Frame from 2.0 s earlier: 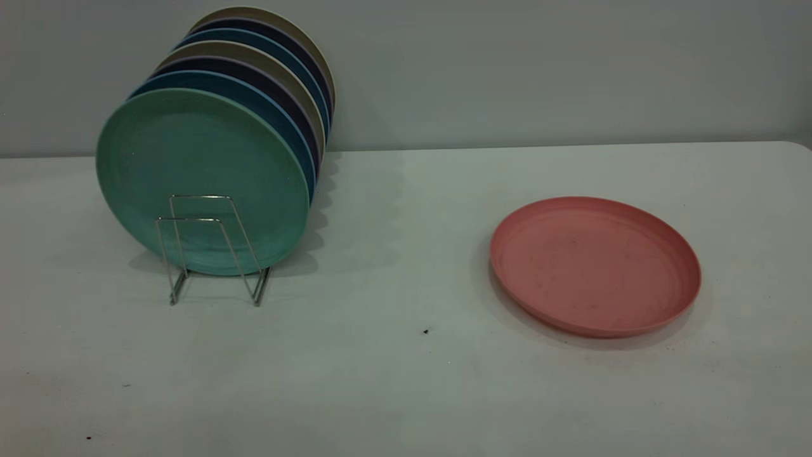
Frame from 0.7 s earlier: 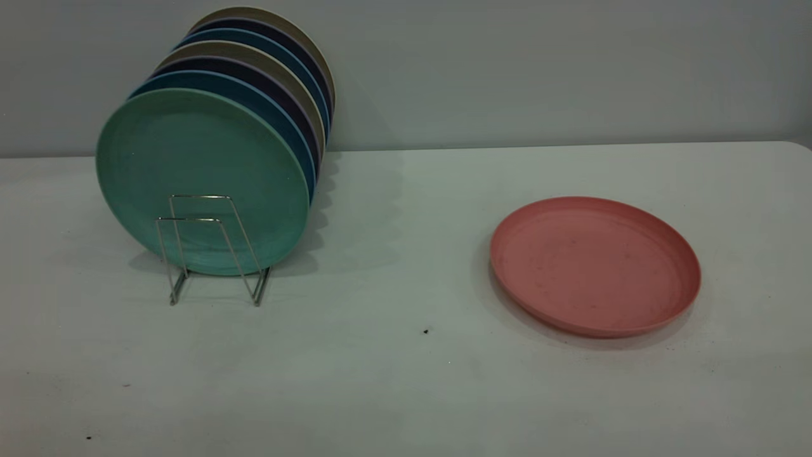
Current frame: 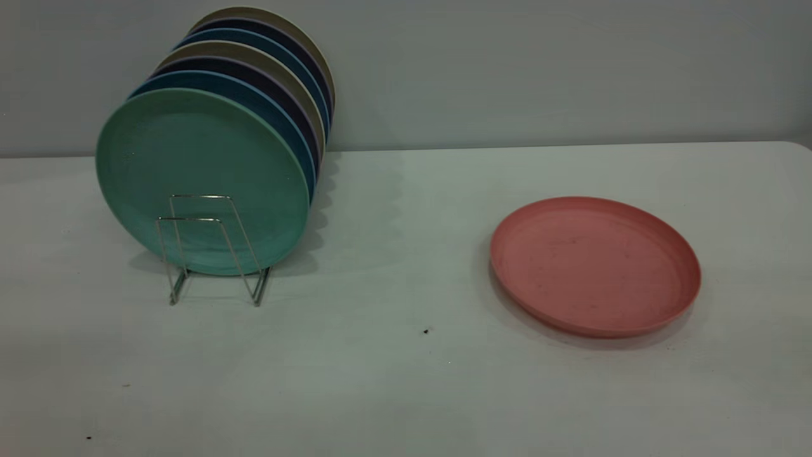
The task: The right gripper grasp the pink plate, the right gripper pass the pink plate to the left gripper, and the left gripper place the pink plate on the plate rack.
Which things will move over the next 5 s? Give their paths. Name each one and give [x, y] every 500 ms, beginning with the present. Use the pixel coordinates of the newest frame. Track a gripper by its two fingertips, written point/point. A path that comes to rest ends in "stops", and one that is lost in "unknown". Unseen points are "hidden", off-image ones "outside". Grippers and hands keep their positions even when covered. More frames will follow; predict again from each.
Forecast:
pink plate: [595, 267] [595, 267] [595, 267] [595, 267] [578, 258] [534, 235] [491, 212] [456, 211] [429, 225] [374, 223] [265, 166]
left gripper: outside outside [236, 113]/[193, 119] [291, 140]/[249, 143] [350, 163]/[307, 163] [358, 150]/[314, 154] [366, 137]/[321, 145] [367, 143]/[330, 149] [362, 161]/[342, 163] [338, 155]/[329, 155] outside
right gripper: outside outside [702, 242]/[746, 263] [688, 260]/[725, 283] [657, 266]/[684, 291] [614, 241]/[632, 259] [571, 215]/[580, 227] [564, 163]/[573, 179] [579, 94]/[595, 119] outside outside

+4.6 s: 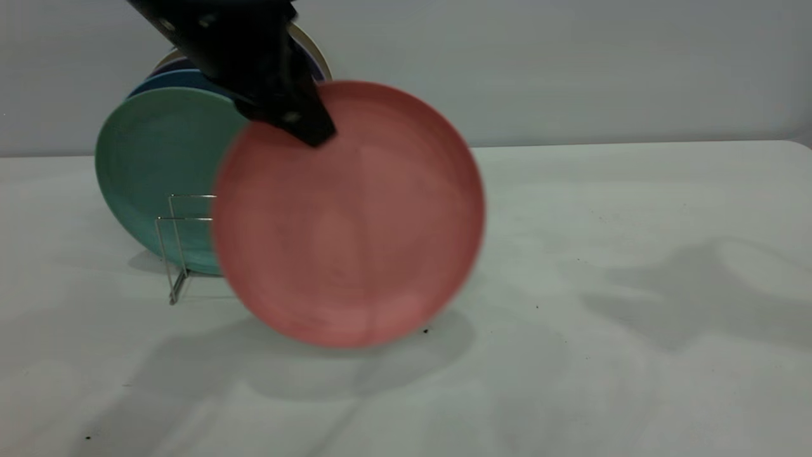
pink plate: [349, 215] [244, 154] [138, 94] [127, 92] [141, 110] [152, 132] [164, 162] [174, 187] [183, 207] stops
left gripper: [322, 142]/[313, 142] outside outside [139, 10]/[130, 11] [157, 36]/[148, 36] [169, 64]/[160, 62] [182, 99]/[173, 96] [187, 120]/[178, 118] [183, 134]/[180, 122] [174, 137]/[184, 107] outside

